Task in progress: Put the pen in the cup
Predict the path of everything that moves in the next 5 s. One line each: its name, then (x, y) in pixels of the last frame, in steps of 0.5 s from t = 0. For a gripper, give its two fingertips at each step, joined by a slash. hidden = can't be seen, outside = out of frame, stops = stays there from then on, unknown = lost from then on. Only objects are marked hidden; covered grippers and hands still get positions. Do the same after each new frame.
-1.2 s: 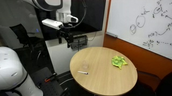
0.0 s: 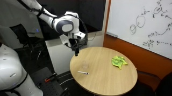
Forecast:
white pen with black cap: (83, 73) (83, 73) (83, 73) (83, 73) (83, 73) (83, 73) (83, 73) (83, 72) (85, 72) (87, 72) (89, 70)
gripper: (77, 55)/(74, 50) (84, 66)/(83, 60) (85, 70)/(87, 65) (84, 72)/(87, 67) (85, 73)/(87, 68) (85, 75)/(87, 70) (86, 76)/(88, 71) (87, 75)/(88, 72) (88, 74)/(88, 72) (93, 75)/(93, 74) (94, 69)/(94, 68)

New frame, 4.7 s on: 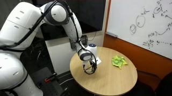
white pen with black cap: (89, 71) (89, 69) (88, 67) (88, 65) (87, 64) (87, 63) (86, 60) hidden hidden hidden hidden
gripper: (94, 72)/(94, 71) (94, 67)/(94, 66) (93, 60)/(93, 59) (92, 59)/(91, 59) (91, 59)/(90, 59) (91, 59)/(89, 59) (89, 54)/(88, 54) (88, 50)/(86, 50) (87, 50)/(86, 50) (88, 53)/(87, 53) (90, 54)/(86, 53)

